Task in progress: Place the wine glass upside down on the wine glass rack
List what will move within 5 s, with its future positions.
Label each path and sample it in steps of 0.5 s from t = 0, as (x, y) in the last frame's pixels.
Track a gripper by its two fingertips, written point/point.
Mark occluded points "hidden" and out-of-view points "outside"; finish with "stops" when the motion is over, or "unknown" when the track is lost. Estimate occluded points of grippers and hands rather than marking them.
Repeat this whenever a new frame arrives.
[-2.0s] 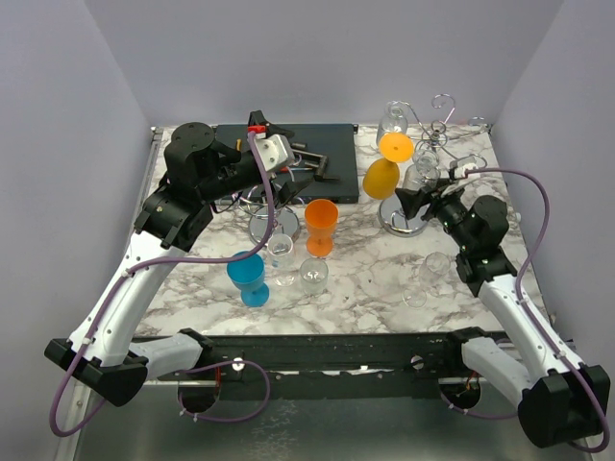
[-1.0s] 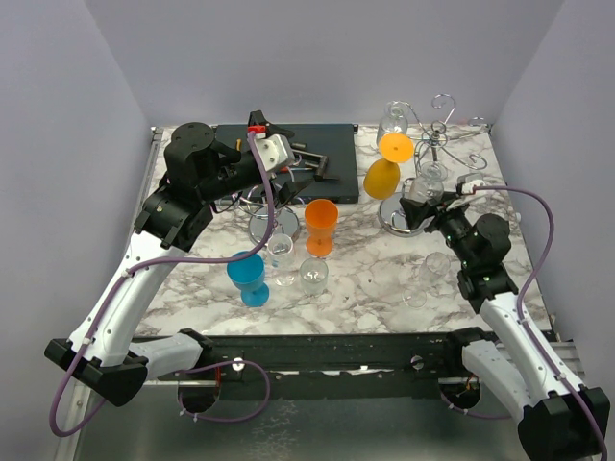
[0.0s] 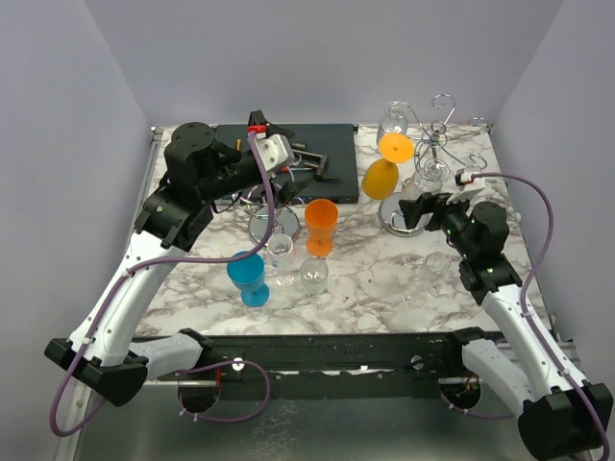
robot's left gripper: (295, 135)/(315, 179) (294, 134)/(315, 176) (293, 132)/(317, 170) (293, 136)/(317, 173) (304, 125)/(326, 160) (360, 96)/(379, 130) (410, 111)/(424, 143) (424, 120)/(435, 143) (425, 113)/(434, 125) (428, 117)/(437, 128) (431, 117)/(440, 128)
robot's right gripper: (402, 200)/(433, 194) (421, 191)/(456, 184) (427, 113)/(463, 108) (424, 80)/(454, 75) (448, 100)/(474, 101) (472, 103)/(499, 109) (474, 117)/(497, 123) (478, 120)/(491, 124) (482, 123)/(490, 127) (483, 125)/(490, 129) (489, 137)/(496, 141)

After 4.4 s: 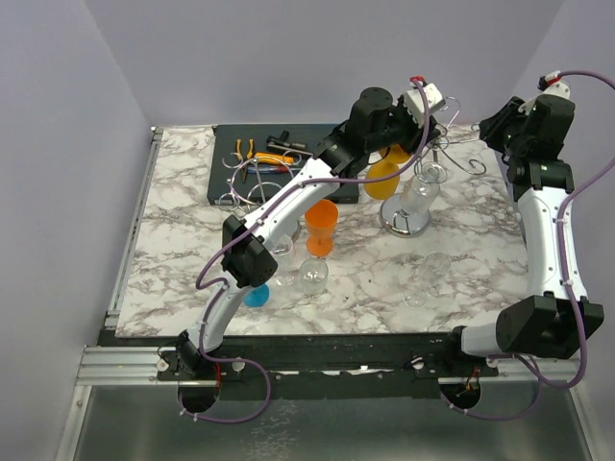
clear wine glass: (422, 189) (416, 188) (410, 188) (407, 187) (407, 187) (407, 187) (404, 187) (401, 186) (397, 184) stops
yellow wine glass: (386, 169) (386, 166) (386, 162) (387, 161) (390, 161) (393, 161) (394, 158) hidden hidden hidden (396, 149)
small clear wine glass: hidden hidden hidden hidden hidden hidden (411, 123) (419, 124) (425, 125) (429, 126) (431, 126)
robot's left gripper: (429, 118)/(437, 130) (431, 116)/(439, 128) (433, 118)/(441, 129) (422, 105)/(437, 125) (436, 114)/(452, 137) (437, 122)/(456, 145) (438, 125)/(453, 143) (440, 128)/(450, 140) (441, 133)/(450, 145) stops
robot's right gripper: (483, 125)/(490, 128) (488, 136)/(495, 139) (491, 148)/(498, 152) (486, 146)/(508, 157) (489, 119)/(514, 130) (468, 115)/(489, 123) (465, 115)/(471, 118) (474, 121)/(478, 124) (484, 133)/(488, 136) stops

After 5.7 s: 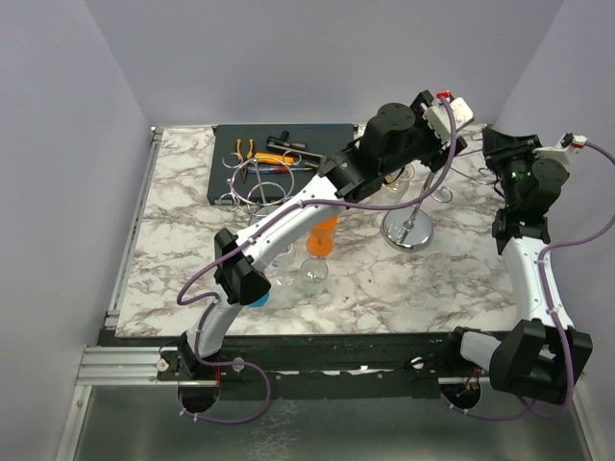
clear wine glass: (395, 180) (393, 179) (394, 177) (394, 177) (394, 177) hidden hidden hidden hidden (391, 156) (388, 155)
yellow wine glass: (398, 152) (398, 152) (399, 154) (399, 155) (400, 153) (407, 142) (411, 135) (410, 133) (409, 132) stops
small clear wine glass: hidden hidden hidden hidden hidden hidden (463, 135) (459, 129) (458, 126) (458, 125) (452, 121)
robot's left gripper: (437, 114)/(458, 141) (434, 116)/(458, 138) (437, 129)/(454, 143) (436, 134)/(456, 152) (441, 141)/(456, 154) (446, 151)/(449, 154) (441, 145)/(444, 148) (442, 139)/(444, 142) (441, 137)/(443, 140) (443, 140)/(445, 143) (440, 136)/(442, 139)
robot's right gripper: (484, 132)/(487, 135) (477, 135)/(487, 147) (469, 142)/(486, 160) (474, 128)/(494, 147) (473, 145)/(496, 167) (467, 163)/(482, 180) (464, 166)/(466, 170) (466, 152)/(470, 157) (464, 147)/(470, 154) (466, 148)/(470, 153) (464, 140)/(467, 144)

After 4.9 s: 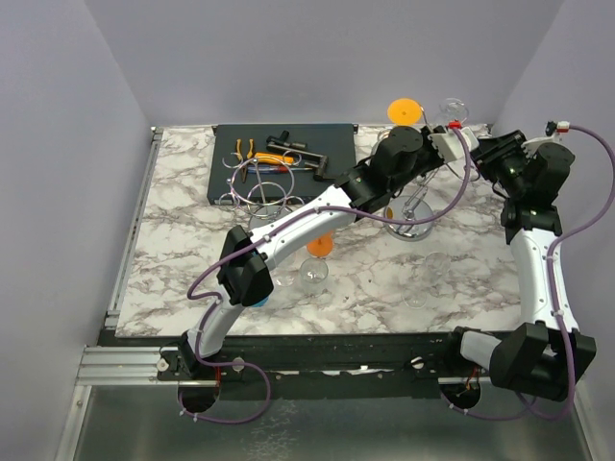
robot's left gripper: (440, 136)/(442, 139) (442, 134)/(444, 137) (443, 134)/(445, 137) (449, 106)/(468, 138) (415, 97)/(444, 133) (344, 90)/(379, 119) (228, 94)/(269, 107) (199, 98)/(240, 106) (195, 122)/(234, 127) (200, 134)/(238, 140) (207, 137)/(243, 144)
robot's right gripper: (464, 141)/(467, 145) (465, 139)/(467, 142) (467, 138)/(469, 141) (465, 136)/(472, 145) (464, 136)/(484, 155) (482, 130)/(508, 148) (439, 122)/(467, 125) (297, 160)/(335, 148) (303, 195)/(336, 186) (324, 236)/(350, 231) (383, 248)/(409, 250)

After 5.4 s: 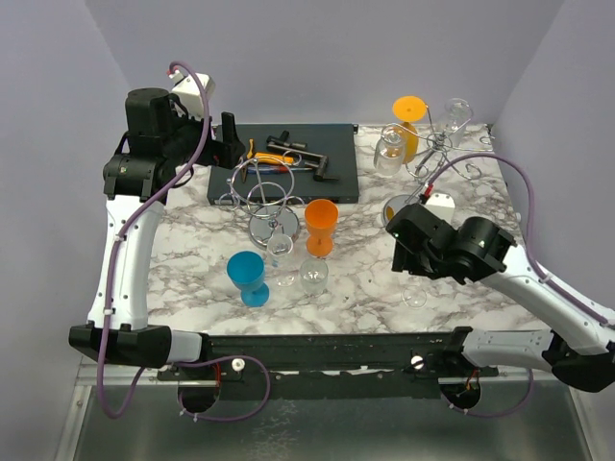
clear champagne flute: (428, 278) (428, 278) (428, 278) (428, 278) (426, 276) (425, 276) (414, 262) (367, 197) (331, 164) (303, 148) (297, 148)
robot's left gripper: (207, 138)/(243, 147) (207, 138)/(243, 147) (207, 138)/(243, 147) (207, 138)/(243, 147) (207, 138)/(243, 147) (207, 138)/(243, 147) (208, 141)/(244, 150) (223, 150)/(253, 161) (235, 170)/(262, 184) (245, 160)/(269, 175) (256, 157)/(257, 158)
robot's right gripper: (398, 260)/(423, 264) (413, 256)/(440, 265) (405, 254)/(433, 261) (408, 252)/(436, 260) (410, 257)/(437, 264) (409, 258)/(435, 265) (412, 255)/(413, 256) (379, 192)/(380, 192) (350, 151)/(351, 151) (317, 138)/(318, 137) (312, 146)/(313, 145)

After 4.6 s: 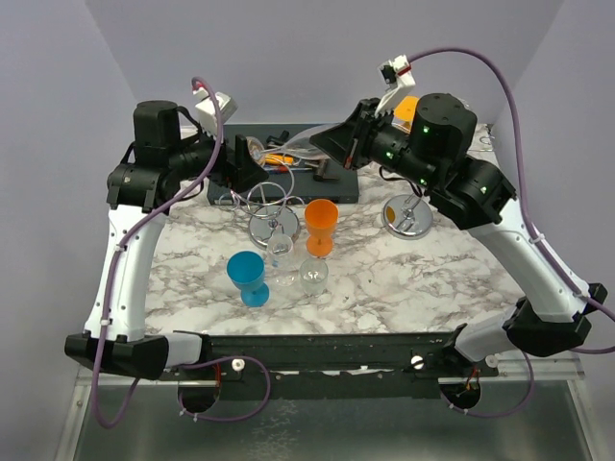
clear champagne flute: (298, 145) (296, 149) (294, 150) (298, 154) (296, 182) (291, 183) (284, 179) (292, 163) (307, 123) (366, 163) (390, 184)
robot's left gripper: (247, 160)/(269, 174) (256, 157)/(256, 157) (247, 131)/(248, 132) (245, 114)/(247, 116) (256, 123)/(257, 125) (259, 134)/(259, 136) (260, 135)/(261, 137) (257, 124)/(263, 141) (246, 96)/(267, 146) (239, 90)/(269, 134) (240, 91)/(270, 133)
robot's right gripper: (314, 138)/(314, 137) (314, 149)/(315, 149) (301, 179)/(325, 170) (331, 195)/(356, 184) (315, 158)/(337, 153) (282, 184)/(298, 163) (284, 221)/(291, 202) (288, 217)/(295, 203) (298, 169)/(315, 157) (343, 192)/(363, 184) (372, 212)/(393, 209)

